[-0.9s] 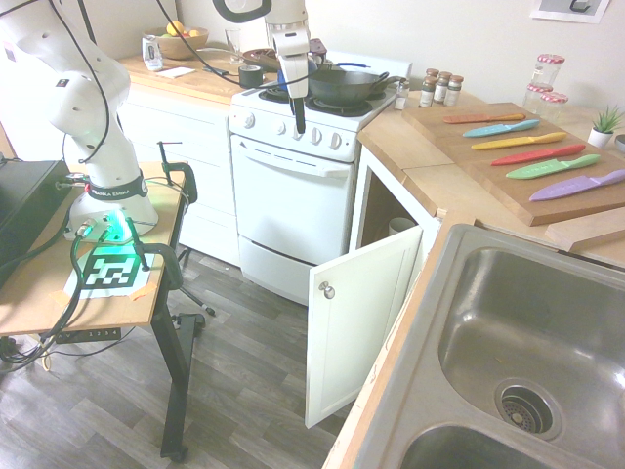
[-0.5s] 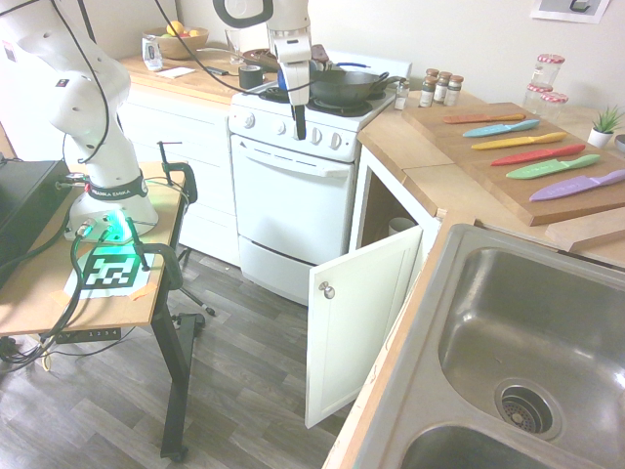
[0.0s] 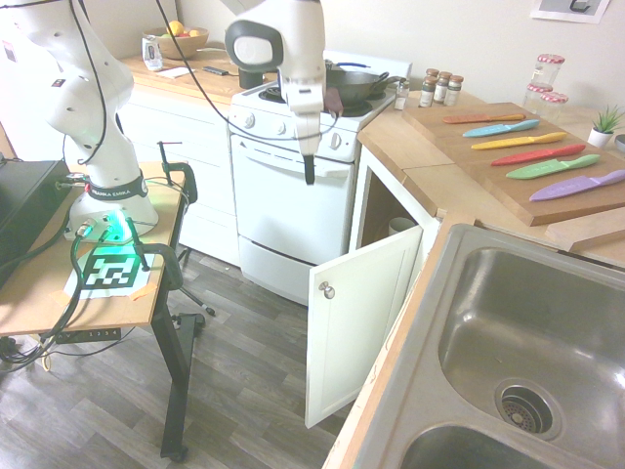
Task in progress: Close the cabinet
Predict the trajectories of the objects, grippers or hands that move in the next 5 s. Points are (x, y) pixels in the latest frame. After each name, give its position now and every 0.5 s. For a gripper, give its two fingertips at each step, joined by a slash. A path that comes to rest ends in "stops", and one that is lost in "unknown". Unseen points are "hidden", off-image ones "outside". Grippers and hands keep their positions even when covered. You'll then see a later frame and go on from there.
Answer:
white cabinet door: (355, 323) (355, 323) (355, 323) (355, 323) (355, 323) (355, 323) (355, 323) (355, 323) (355, 323) (353, 321) (349, 306)
gripper: (310, 178)/(308, 160) (324, 218)/(324, 195) (339, 252)/(336, 226) (348, 288)/(345, 259) (347, 310)/(344, 279) (348, 315)/(346, 284) (350, 313)/(347, 287) (350, 304)/(349, 293) (352, 294)/(352, 294) (345, 271)/(345, 271) (334, 247)/(334, 247)

